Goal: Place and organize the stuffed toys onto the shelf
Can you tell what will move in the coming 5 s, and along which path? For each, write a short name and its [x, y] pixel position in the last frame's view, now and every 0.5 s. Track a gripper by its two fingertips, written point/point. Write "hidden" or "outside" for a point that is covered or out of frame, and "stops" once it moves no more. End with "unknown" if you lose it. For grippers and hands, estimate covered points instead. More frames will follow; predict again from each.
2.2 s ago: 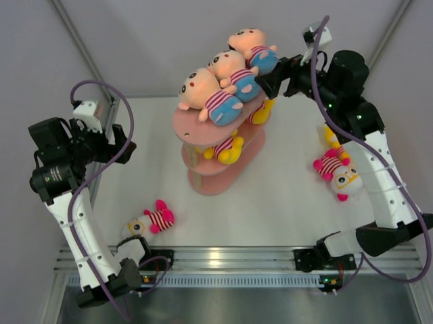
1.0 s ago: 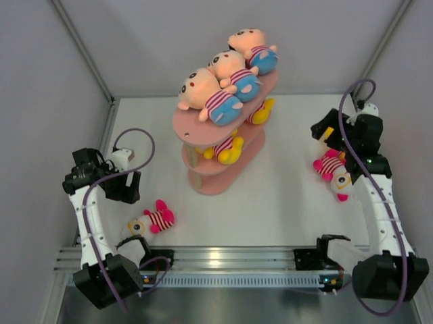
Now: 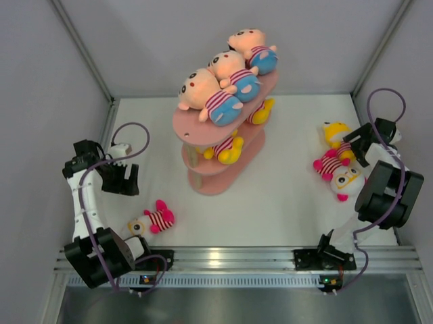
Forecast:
yellow frog plush in striped shirt: [338, 140] [333, 127] [318, 122] [286, 133] [284, 132] [275, 132] [259, 133] [249, 133] [255, 126] [262, 120] [261, 121]
yellow frog plush in striped shirt: [213, 140] [213, 140] [213, 140] [213, 140] [213, 140] [212, 139] [208, 138] stops
robot's right gripper: [346, 142]/[358, 158] [350, 145]/[350, 146] [332, 125]/[333, 125] [296, 140]/[297, 140] [294, 143]/[295, 143] [293, 138]/[294, 138] [272, 136]/[273, 136] [263, 132]/[263, 132] [271, 129]/[272, 129] [287, 121]/[287, 121] [275, 126]/[276, 126]

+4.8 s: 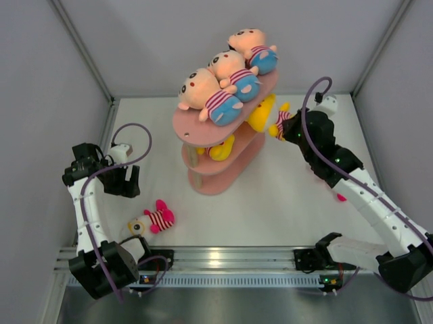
yellow frog plush in striped shirt: [267, 117] [254, 125] [244, 120] [239, 119] [236, 119] [236, 121] [235, 122] [234, 122] stops
robot's left gripper: [119, 188]/[139, 192] [119, 188]/[139, 192] [119, 188]/[140, 192] [121, 189]/[141, 194] [121, 189]/[141, 194] [121, 189]/[141, 194] [121, 189]/[141, 194] [121, 190]/[141, 194] [121, 190]/[141, 194] [124, 187]/[143, 191] [130, 168]/[149, 173]
robot's right gripper: [285, 122]/[285, 122] [270, 124]/[271, 124] [260, 119]/[261, 119] [253, 120]/[254, 120] [250, 124]/[251, 125] [247, 117]/[261, 125] [252, 122]/[262, 127] [253, 126]/[261, 131] [246, 123]/[258, 130] [261, 121]/[275, 127] [208, 151]/[222, 143]

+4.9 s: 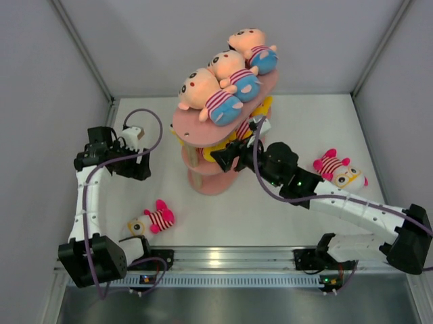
robot's right gripper: [212, 151]/[226, 144] [207, 148]/[219, 141] [215, 147]/[215, 147] [215, 154]/[217, 153] [232, 144]/[241, 140] [265, 131]/[267, 131] [252, 139]/[253, 139] [275, 131]/[291, 137] [331, 150]/[347, 164] [311, 156]/[330, 161] [327, 164]/[327, 164]

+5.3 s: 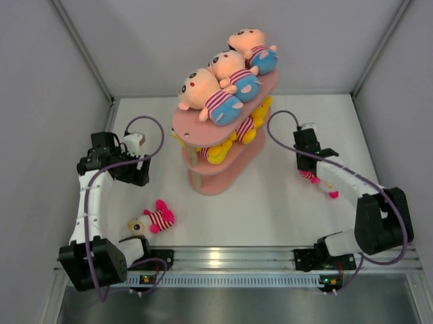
yellow frog plush in striped shirt: [232, 123] [232, 123] [232, 123] [232, 123] [232, 123] [232, 123] [232, 123] [232, 123] [226, 121] stops
white and pink plush with glasses: [323, 177] [267, 187] [249, 177] [233, 172] [220, 169] [219, 168] [219, 168] [219, 168] [218, 166] [219, 165] [221, 163]
robot's right gripper: [307, 165]/[307, 164] [262, 192]/[262, 191] [252, 189]/[252, 188] [234, 187]/[234, 187] [228, 188]/[222, 178] [231, 190]/[229, 173] [231, 182]/[245, 178] [231, 175]/[242, 176] [239, 174]/[240, 174] [236, 163]/[236, 163] [237, 167]/[245, 161]

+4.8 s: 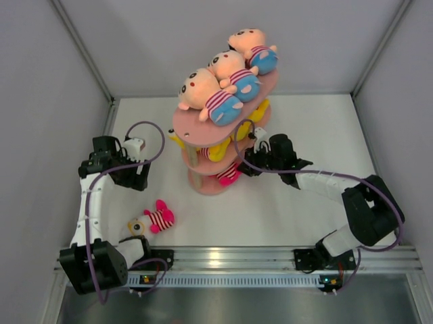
white and pink plush with glasses: [148, 223] [148, 223] [148, 225] [148, 221] [148, 210] [151, 210] [164, 214] [204, 212] [231, 201] [244, 183] [250, 158]
robot's left gripper: [127, 179]/[147, 185] [134, 193]/[153, 203] [144, 216]/[154, 227] [149, 220]/[149, 220] [150, 207]/[150, 207] [152, 206]/[152, 206] [144, 195]/[159, 208] [143, 189]/[160, 200] [141, 188]/[159, 198] [139, 189]/[158, 198] [137, 191]/[156, 202]
robot's right gripper: [237, 168]/[241, 165] [244, 164]/[255, 155] [245, 171]/[257, 158] [202, 211]/[209, 193] [171, 210]/[178, 188] [166, 210]/[170, 195] [179, 207]/[179, 207] [222, 206]/[222, 205] [251, 199]/[252, 198] [274, 187]/[274, 187] [297, 151]/[298, 151]

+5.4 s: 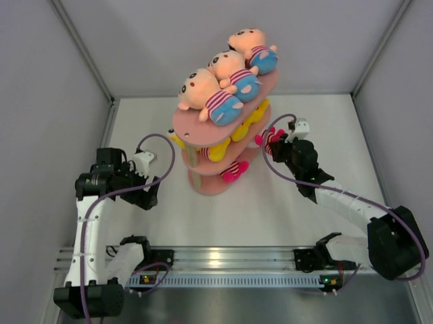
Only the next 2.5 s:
white and pink plush with glasses: [256, 136] [246, 138] stops
robot's left gripper: [137, 192]/[157, 202] [137, 193]/[157, 203] [136, 194]/[156, 204] [126, 204]/[148, 213] [124, 205]/[147, 214] unknown
robot's right gripper: [272, 143]/[273, 143] [257, 146]/[258, 145] [258, 140]/[280, 139] [322, 153]/[343, 165] [319, 160]/[339, 172] unknown

